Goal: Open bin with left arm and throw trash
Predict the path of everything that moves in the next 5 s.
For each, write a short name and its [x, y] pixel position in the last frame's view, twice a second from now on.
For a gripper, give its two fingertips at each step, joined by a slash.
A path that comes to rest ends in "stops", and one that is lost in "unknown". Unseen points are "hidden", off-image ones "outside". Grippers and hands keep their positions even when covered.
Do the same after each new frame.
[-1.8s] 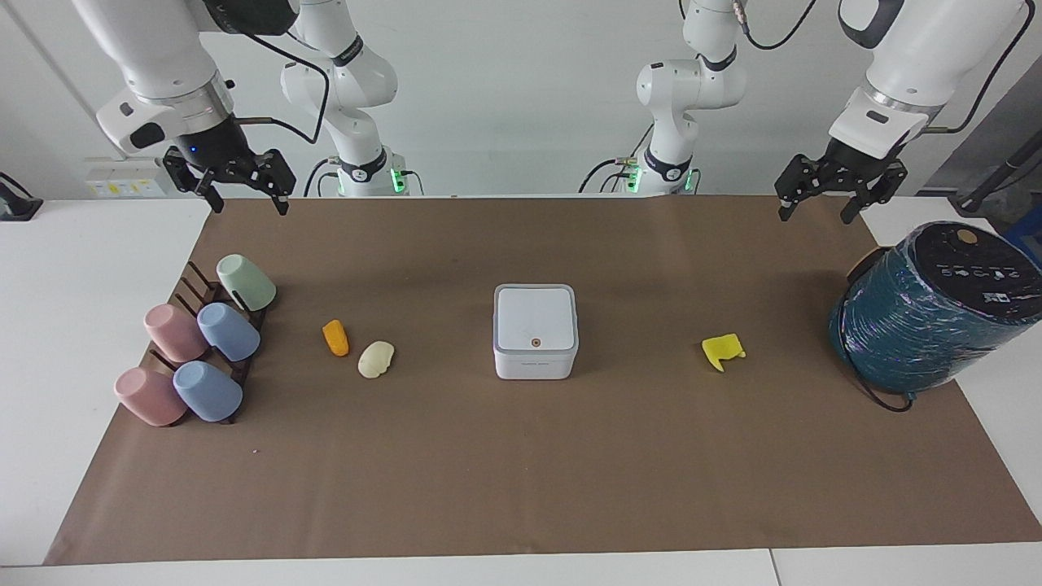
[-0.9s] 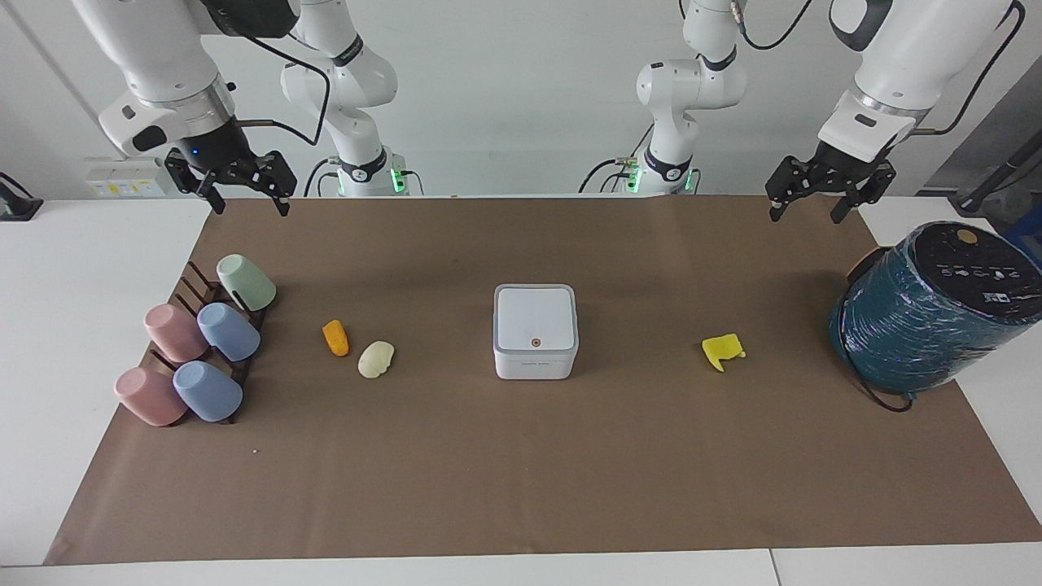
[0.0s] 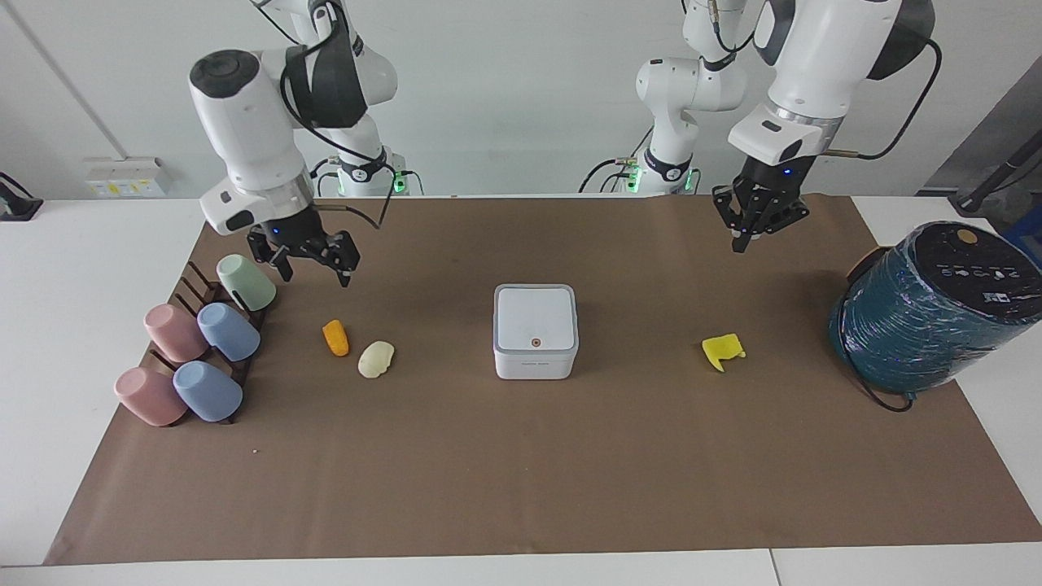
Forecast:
cream oval scrap: [376, 360] [376, 360] [376, 360] [376, 360] [372, 361] [374, 353] [424, 326] [494, 317] [515, 322] [525, 328] [525, 332]
robot's left gripper: [739, 248]/[742, 248] [645, 279]/[645, 280] [573, 316]/[573, 317] [547, 341]/[548, 341] [536, 343]/[536, 343] [551, 317]/[552, 317] [609, 264]/[609, 264] [674, 281]/[682, 281] [728, 317]/[773, 319] [728, 351]/[772, 352] [703, 354]/[742, 355]
robot's right gripper: [289, 276]/[342, 281] [338, 355]/[384, 363] [349, 354]/[390, 364] [360, 353]/[396, 362] [373, 359]/[384, 362] [368, 346]/[374, 348] [426, 320]/[433, 322] [495, 310]/[501, 312] [530, 320]/[536, 322] [523, 324]/[540, 329] [511, 317]/[553, 329]

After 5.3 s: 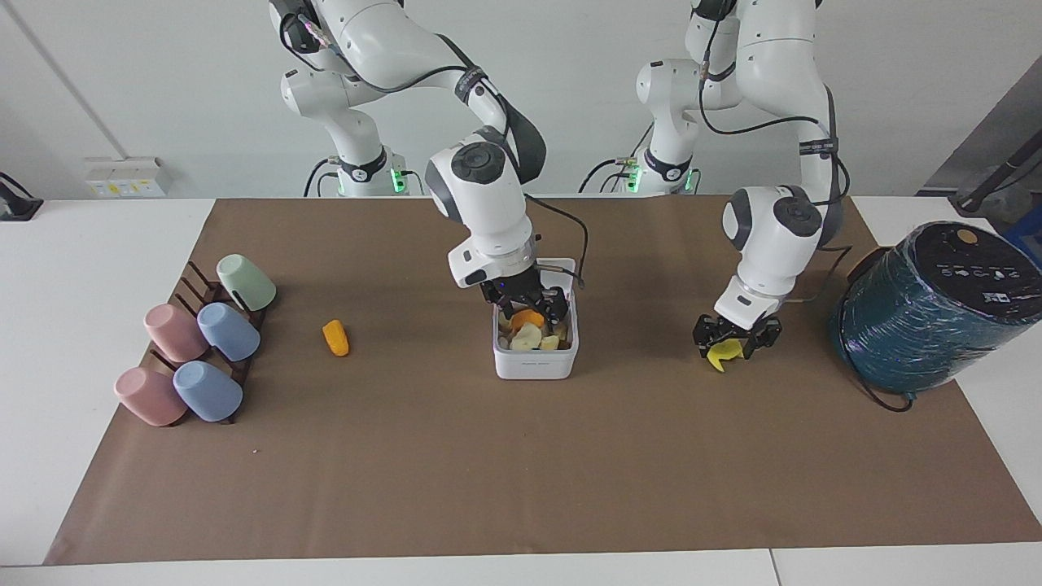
yellow scrap: [723, 350] [727, 354] [692, 347] [601, 327] [529, 315] [510, 314] stops
orange oblong scrap: [335, 337] [335, 337] [335, 337] [335, 337] [335, 337] [338, 336] [353, 328] [426, 324] [500, 326] [528, 324] [542, 323]
robot's left gripper: [709, 354]/[729, 355] [727, 357]/[729, 357] [628, 337]/[631, 338] [544, 314]/[557, 319] [525, 302]/[572, 318] [601, 291]/[650, 298] [702, 270]/[753, 273] [764, 222]/[821, 224] stops
robot's right gripper: [506, 320]/[551, 331] [398, 327]/[450, 333] [323, 343]/[374, 331] [311, 350]/[355, 331] [317, 344]/[359, 325] [328, 344]/[347, 336] [352, 326]/[370, 322] [434, 318]/[453, 315] [507, 327]/[526, 326] [533, 320]/[551, 319] [536, 321]/[554, 320]

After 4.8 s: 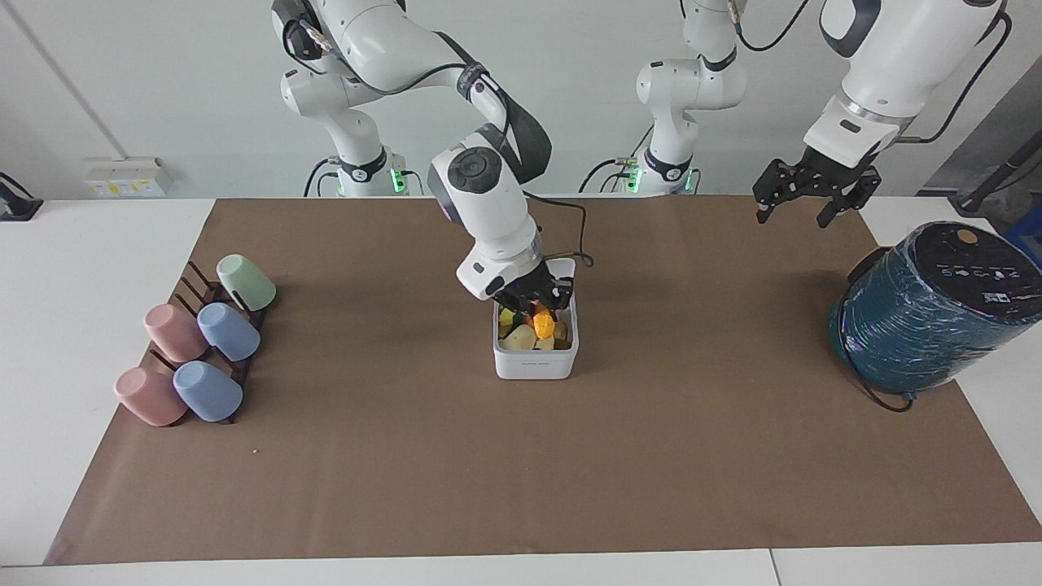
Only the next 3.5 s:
robot's right gripper: [537, 320]/[555, 319] [528, 320]/[561, 318] [516, 318]/[564, 316] [410, 331]/[465, 335] [297, 305]/[358, 311] [210, 245]/[272, 252] [195, 212]/[258, 216] [207, 210]/[268, 212]

